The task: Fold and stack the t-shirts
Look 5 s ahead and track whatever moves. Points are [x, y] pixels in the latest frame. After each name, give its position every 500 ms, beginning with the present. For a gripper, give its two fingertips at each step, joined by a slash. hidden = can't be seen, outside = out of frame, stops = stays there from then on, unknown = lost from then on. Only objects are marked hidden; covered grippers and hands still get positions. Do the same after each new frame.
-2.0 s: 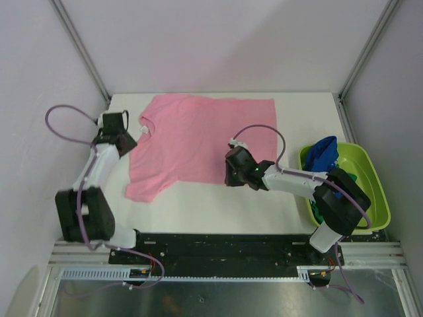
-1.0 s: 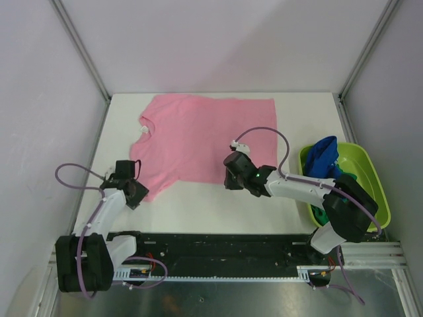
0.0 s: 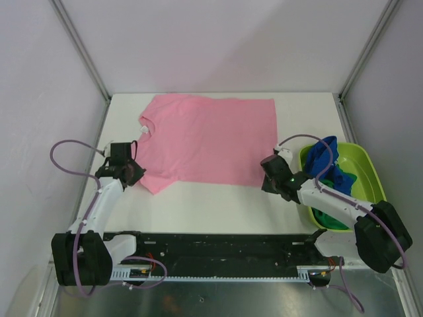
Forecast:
pink t-shirt: [204, 142] [204, 142] [204, 142] [204, 142] [204, 142] [206, 146] [209, 141] [209, 138] [210, 136] stops
robot's left gripper: [140, 175]/[140, 175] [141, 174]/[141, 174] [142, 174]/[142, 174] [142, 173]/[142, 173] [140, 178]/[140, 178] [135, 182]/[135, 182] [148, 149]/[148, 149] [154, 139]/[154, 139] [154, 131]/[154, 131] [154, 127]/[154, 127] [155, 125]/[155, 125]
robot's right gripper: [264, 185]/[267, 185] [274, 187]/[278, 189] [273, 186]/[278, 187] [273, 185]/[278, 187] [275, 185]/[275, 185] [280, 187]/[280, 187] [278, 174]/[278, 174] [279, 165]/[279, 165] [281, 160]/[281, 160] [282, 160]/[282, 160] [280, 157]/[280, 157]

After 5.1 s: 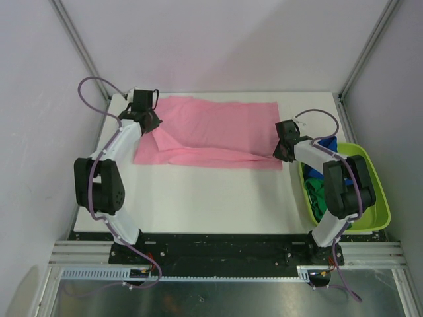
robot's left gripper: [155, 125]/[155, 125] [155, 125]/[155, 125] [156, 129]/[156, 129] [156, 128]/[156, 128] [157, 127]/[157, 127] [156, 127]/[156, 127] [156, 126]/[156, 126] [154, 124]/[154, 124] [153, 123]/[154, 122] [135, 136]/[144, 129] [132, 161]/[137, 156]
robot's right gripper: [280, 157]/[280, 157] [280, 158]/[280, 158] [277, 152]/[284, 154] [275, 149]/[281, 151] [276, 149]/[282, 151] [278, 150]/[278, 150] [280, 149]/[280, 149] [283, 148]/[283, 148] [282, 147]/[285, 149] [273, 143]/[282, 146] [265, 157]/[273, 159]

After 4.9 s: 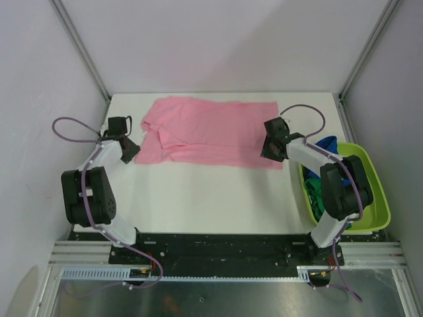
pink t-shirt: [211, 133] [211, 133] [210, 133] [210, 133] [209, 139] [208, 145] [207, 151] stops
robot's left gripper: [131, 159]/[136, 154] [136, 165]/[140, 161] [133, 150]/[133, 150] [133, 150]/[133, 150] [131, 153]/[131, 153] [125, 167]/[125, 167] [120, 174]/[132, 166] [147, 166]/[154, 163] [155, 168]/[158, 166] [161, 161]/[161, 161] [176, 145]/[176, 145]
robot's right gripper: [265, 156]/[273, 158] [266, 158]/[273, 160] [270, 162]/[278, 164] [273, 166]/[280, 168] [276, 167]/[276, 167] [279, 177]/[279, 177] [276, 181]/[288, 185] [273, 169]/[286, 174] stops

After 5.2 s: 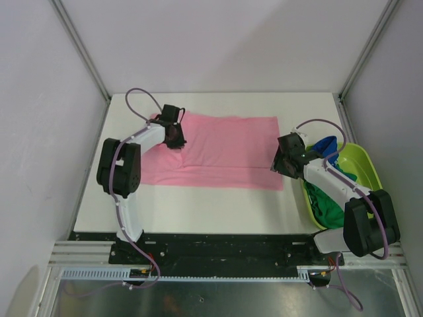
robot's left gripper: [182, 147]/[183, 147] [176, 141]/[185, 138] [173, 148]/[173, 148] [180, 151]/[183, 150] [171, 114]/[176, 113] [163, 106]/[171, 104] [163, 104]/[170, 102] [161, 110]/[169, 108] [161, 110]/[167, 109] [165, 113]/[169, 110] [168, 113]/[168, 113]
robot's right gripper: [275, 169]/[287, 173] [274, 167]/[286, 171] [270, 165]/[281, 169] [270, 165]/[281, 168] [268, 151]/[279, 155] [268, 138]/[278, 142] [266, 140]/[276, 143] [267, 138]/[277, 142] [269, 137]/[278, 141] [271, 137]/[280, 141] [272, 138]/[281, 142]

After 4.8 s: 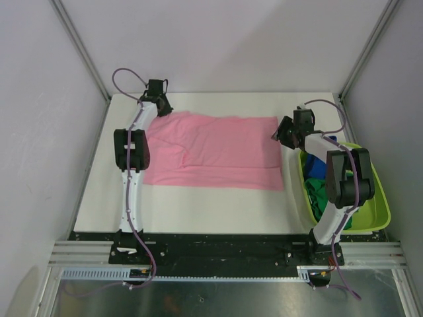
robot's left gripper: [167, 114]/[169, 113] [167, 111]/[167, 111] [168, 111]/[168, 111] [169, 110]/[169, 110] [169, 110]/[169, 110] [167, 111]/[167, 111] [164, 105]/[164, 105] [160, 109]/[160, 109] [156, 133]/[156, 133] [154, 135]/[154, 135] [154, 142]/[154, 142]
robot's right gripper: [273, 137]/[281, 142] [272, 135]/[281, 140] [274, 117]/[283, 122] [276, 117]/[281, 120] [274, 115]/[277, 117] [277, 117]/[277, 117] [282, 112]/[282, 112] [281, 121]/[281, 121] [278, 136]/[278, 136] [282, 140]/[282, 140] [281, 147]/[281, 147]

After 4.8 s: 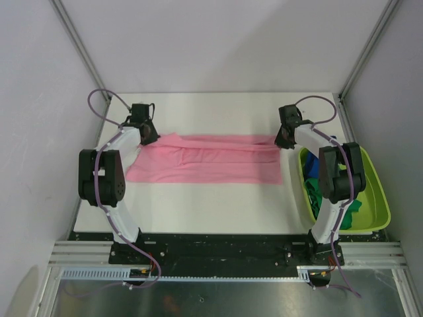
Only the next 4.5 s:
robot's left gripper: [154, 140]/[154, 140] [153, 141]/[153, 141] [153, 147]/[153, 147] [150, 153]/[156, 150] [153, 146]/[160, 143] [166, 141]/[173, 138] [171, 161]/[173, 161] [161, 140]/[168, 137] [153, 141]/[159, 139] [152, 140]/[158, 138]
robot's right gripper: [282, 146]/[282, 146] [282, 148]/[282, 148] [283, 152]/[283, 152] [281, 155]/[285, 157] [273, 153]/[275, 153] [273, 158]/[273, 158] [272, 153]/[272, 153] [252, 142]/[252, 142] [211, 136]/[211, 136] [188, 142]/[190, 142]

